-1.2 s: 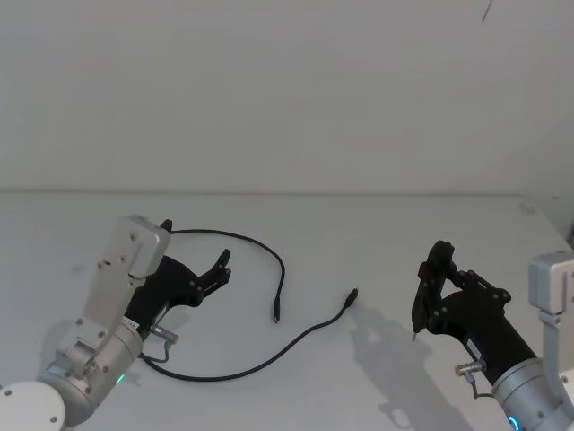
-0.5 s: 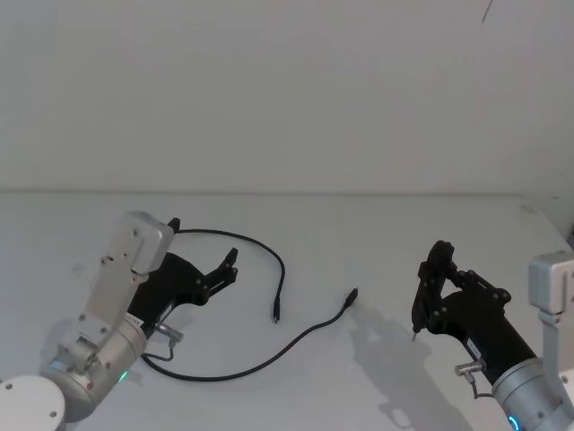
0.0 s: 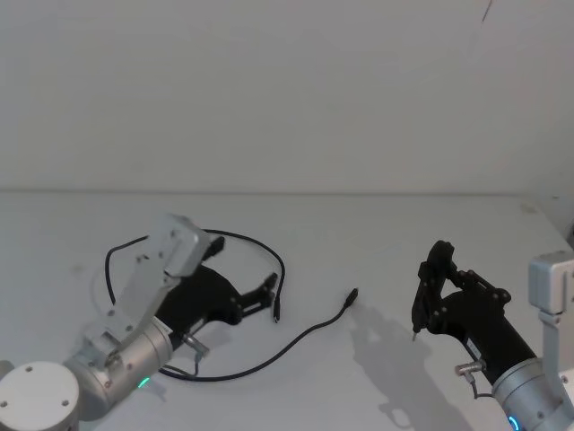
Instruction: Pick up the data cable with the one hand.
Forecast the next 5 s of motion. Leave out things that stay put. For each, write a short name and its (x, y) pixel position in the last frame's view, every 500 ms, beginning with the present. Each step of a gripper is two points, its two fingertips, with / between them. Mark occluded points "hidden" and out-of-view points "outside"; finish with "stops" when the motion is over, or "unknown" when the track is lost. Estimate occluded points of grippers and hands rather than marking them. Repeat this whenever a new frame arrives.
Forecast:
black screwdriver: (425, 293) (425, 293) (425, 293) (425, 292) (425, 290) (425, 289) (425, 289) (425, 291) (425, 293) (424, 285) (415, 273)
left gripper: (222, 238)/(274, 275) (249, 274)/(296, 314) (264, 288)/(309, 327) (280, 293)/(323, 331) (292, 301)/(322, 329) (308, 315)/(321, 329) (315, 323)/(321, 329) (308, 315)/(314, 321) (297, 312)/(302, 319) (292, 316)/(296, 325) (291, 318)/(295, 327)
right gripper: (438, 244)/(449, 248) (438, 244)/(449, 248) (438, 244)/(449, 248) (438, 244)/(449, 247) (438, 241)/(449, 244) (438, 240)/(449, 243) (438, 240)/(449, 244) (438, 243)/(449, 246) (438, 244)/(449, 248) (438, 236)/(450, 240) (432, 225)/(444, 228)

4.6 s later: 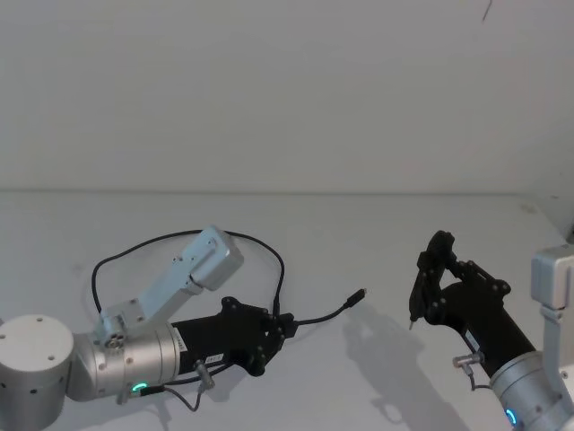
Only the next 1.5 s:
black screwdriver: (423, 283) (413, 271) (404, 258) (394, 246)
right gripper: (438, 234)/(450, 238) (430, 222)/(443, 226) (423, 210)/(435, 214) (415, 198)/(428, 202)

